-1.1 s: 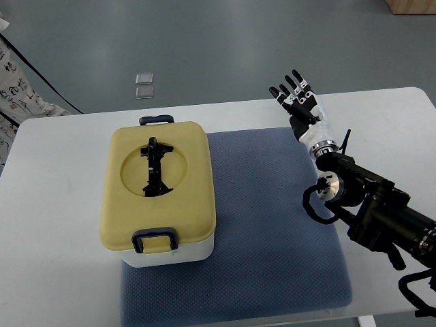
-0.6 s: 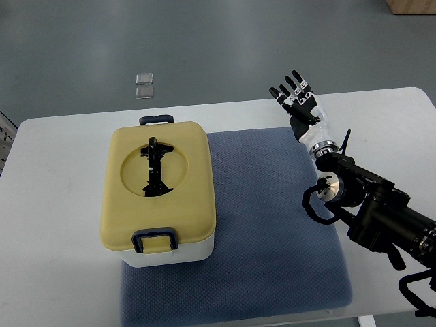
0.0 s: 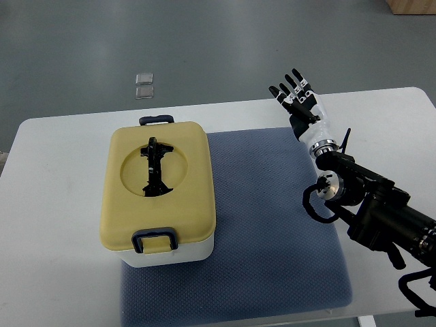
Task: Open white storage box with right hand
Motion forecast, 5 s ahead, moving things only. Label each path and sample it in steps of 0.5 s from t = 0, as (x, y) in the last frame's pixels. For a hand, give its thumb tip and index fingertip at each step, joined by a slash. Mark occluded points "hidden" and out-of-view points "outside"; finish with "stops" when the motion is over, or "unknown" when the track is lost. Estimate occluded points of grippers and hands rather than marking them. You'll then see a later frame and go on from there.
yellow lid with black handle: (158, 185) (158, 185) (158, 185) (158, 185) (158, 185) (158, 185) (158, 185) (156, 184) (154, 182) (160, 169) (207, 119)
white and black robot hand: (270, 88)/(294, 69) (241, 86)/(256, 48) (212, 84)/(217, 27) (180, 121)/(127, 75) (189, 162)/(120, 154) (176, 173)/(110, 169) (171, 175)/(131, 177) (165, 168)/(135, 173) (159, 160)/(133, 166) (164, 140)/(142, 147) (219, 89)/(200, 91)

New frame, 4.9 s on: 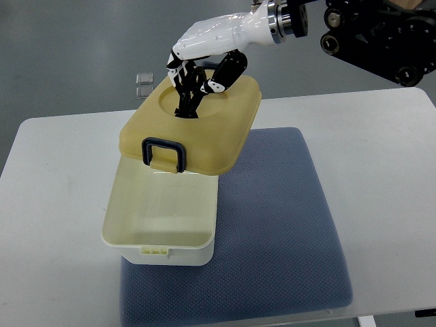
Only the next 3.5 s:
yellow lid with black handle: (191, 121) (270, 110) (297, 132) (279, 155) (274, 169) (273, 172) stops
white and black robot hand: (203, 90)/(183, 92) (283, 85)/(267, 89) (316, 110)/(299, 113) (296, 134)/(281, 136) (285, 154)/(270, 156) (285, 134)/(280, 125) (286, 106)/(293, 82) (287, 77)/(307, 39)

